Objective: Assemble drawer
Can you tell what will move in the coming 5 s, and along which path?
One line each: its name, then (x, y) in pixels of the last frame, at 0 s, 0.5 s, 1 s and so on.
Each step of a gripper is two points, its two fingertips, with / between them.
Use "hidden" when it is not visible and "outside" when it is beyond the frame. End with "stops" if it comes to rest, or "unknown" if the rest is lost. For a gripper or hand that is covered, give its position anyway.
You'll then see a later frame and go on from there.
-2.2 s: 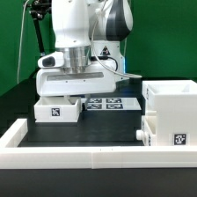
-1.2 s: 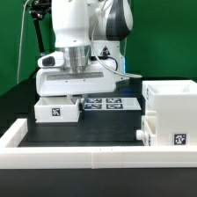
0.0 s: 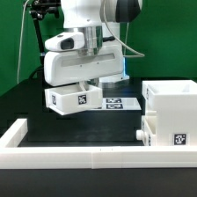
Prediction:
small white drawer with knob: (74, 98) (84, 100) (92, 101) (101, 104) (109, 106) (117, 108) (121, 111) (126, 113) (129, 115) (130, 115) (132, 115)
gripper: (87, 97)/(89, 96) (88, 98)/(89, 98) (87, 99)/(87, 98) (90, 103)/(90, 102) (93, 103)/(93, 103) (103, 107)/(102, 107) (103, 109)/(103, 109) (111, 111)/(111, 110) (117, 112)/(117, 111) (117, 112)/(117, 111) (116, 113)/(116, 112)

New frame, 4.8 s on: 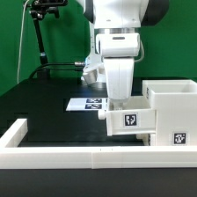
small white drawer with knob: (131, 115) (133, 115) (135, 115) (136, 115) (136, 115) (136, 115) (136, 115) (136, 115) (136, 115) (136, 115) (142, 115)
gripper: (118, 112)/(118, 112) (116, 113)/(116, 112) (119, 112)/(118, 112) (119, 112)/(119, 112) (121, 112)/(121, 111) (120, 106)/(119, 101) (108, 98)/(106, 90) (90, 97)/(89, 89) (84, 104)/(83, 95) (88, 112)/(88, 101) (103, 113)/(104, 102)

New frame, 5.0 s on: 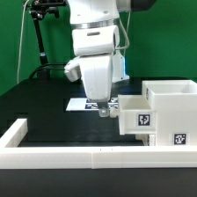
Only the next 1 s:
small white drawer with knob: (142, 115) (158, 114) (168, 113)
gripper: (103, 113)/(104, 102) (120, 112)/(122, 101) (133, 111)/(135, 99)

